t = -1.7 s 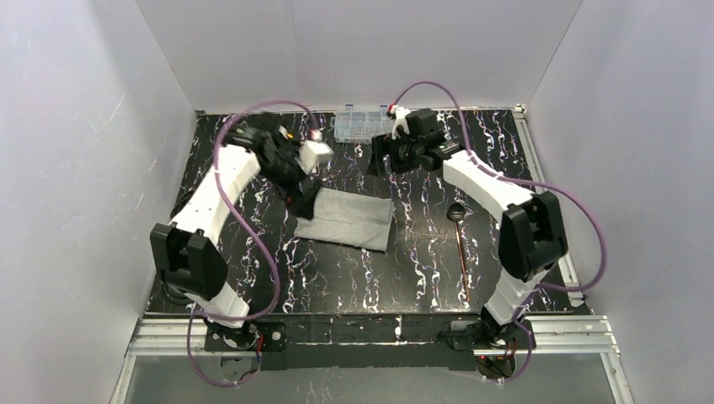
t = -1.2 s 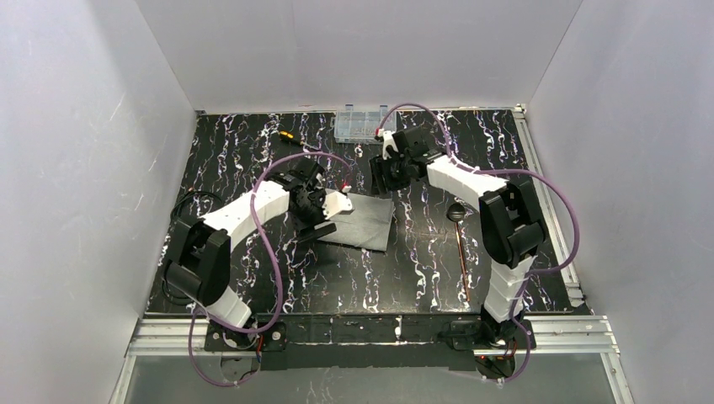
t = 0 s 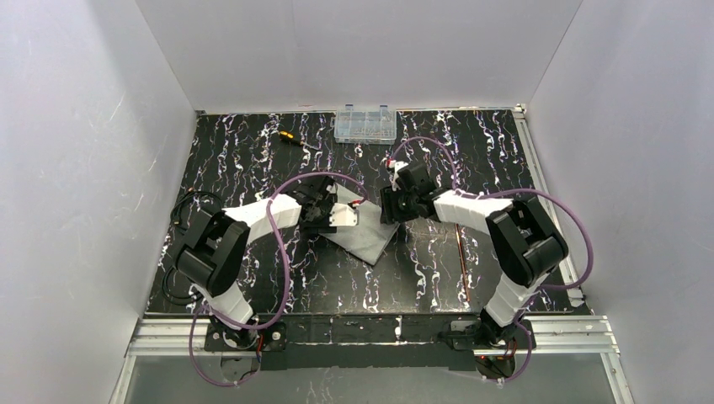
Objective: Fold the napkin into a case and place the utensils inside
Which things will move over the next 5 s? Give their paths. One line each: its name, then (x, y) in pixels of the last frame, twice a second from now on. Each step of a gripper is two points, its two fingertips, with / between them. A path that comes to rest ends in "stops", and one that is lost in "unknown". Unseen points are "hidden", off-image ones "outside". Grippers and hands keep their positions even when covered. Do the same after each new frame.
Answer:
grey cloth napkin: (360, 225) (361, 227) (361, 228) (361, 229) (361, 229) (361, 229) (361, 229) (362, 229) (368, 229) (373, 236) (371, 240)
left gripper: (317, 233)/(335, 231) (315, 214)/(337, 210) (313, 195)/(340, 189) (314, 221)/(345, 212) (330, 261)/(362, 254) (347, 274)/(378, 268) (353, 275)/(385, 270) (354, 274)/(385, 271) (350, 270)/(361, 272) (332, 262)/(343, 267) (321, 253)/(339, 258)
right gripper: (383, 221)/(394, 222) (383, 218)/(394, 220) (383, 215)/(395, 217) (372, 202)/(383, 204) (352, 190)/(363, 192) (341, 190)/(352, 192) (344, 194)/(354, 196) (348, 196)/(358, 198) (358, 201)/(366, 204) (377, 212)/(384, 214) (381, 218)/(389, 221)

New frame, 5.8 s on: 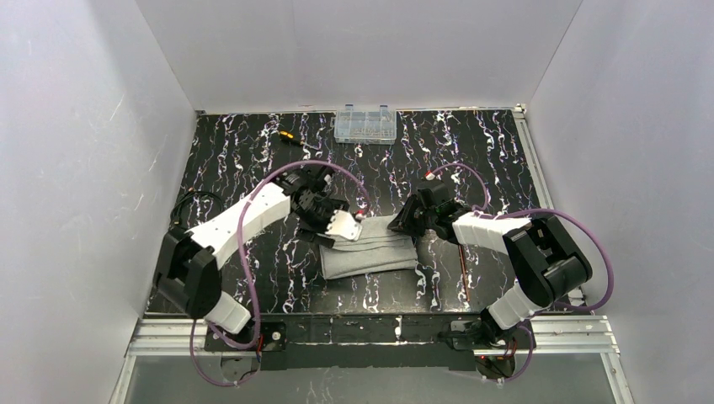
left gripper: (303, 237)/(332, 244) (309, 241)/(338, 241) (314, 245)/(343, 238) (313, 242)/(342, 228) (302, 226)/(331, 208) (298, 218)/(326, 196) (322, 239)/(337, 229) (331, 243)/(338, 246) (333, 253)/(339, 253) (335, 263)/(341, 261) (334, 263)/(341, 260)
right gripper: (389, 228)/(397, 232) (390, 229)/(398, 233) (390, 231)/(398, 235) (389, 234)/(397, 237) (386, 240)/(393, 242) (383, 241)/(391, 244) (383, 233)/(391, 237) (382, 236)/(390, 239) (382, 241)/(389, 244) stops

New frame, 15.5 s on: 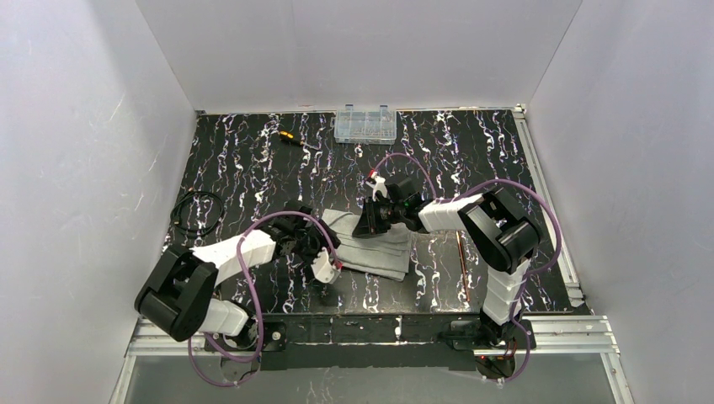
left gripper: (329, 253)/(337, 241) (328, 253)/(335, 241) (325, 255)/(332, 242) (323, 259)/(330, 242) (326, 255)/(331, 236) (325, 252)/(330, 238) (326, 253)/(331, 242) (328, 253)/(331, 245) (326, 240)/(332, 235) (328, 235)/(335, 233) (330, 234)/(337, 234)

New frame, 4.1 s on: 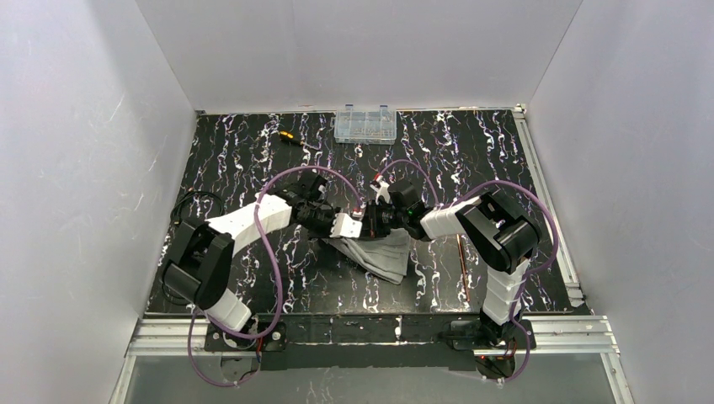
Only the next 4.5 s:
right gripper: (355, 237)/(363, 239) (357, 237)/(365, 240) (357, 236)/(367, 241) (356, 235)/(368, 242) (366, 228)/(385, 232) (376, 247)/(396, 252) (374, 262)/(393, 266) (375, 267)/(397, 273) stops

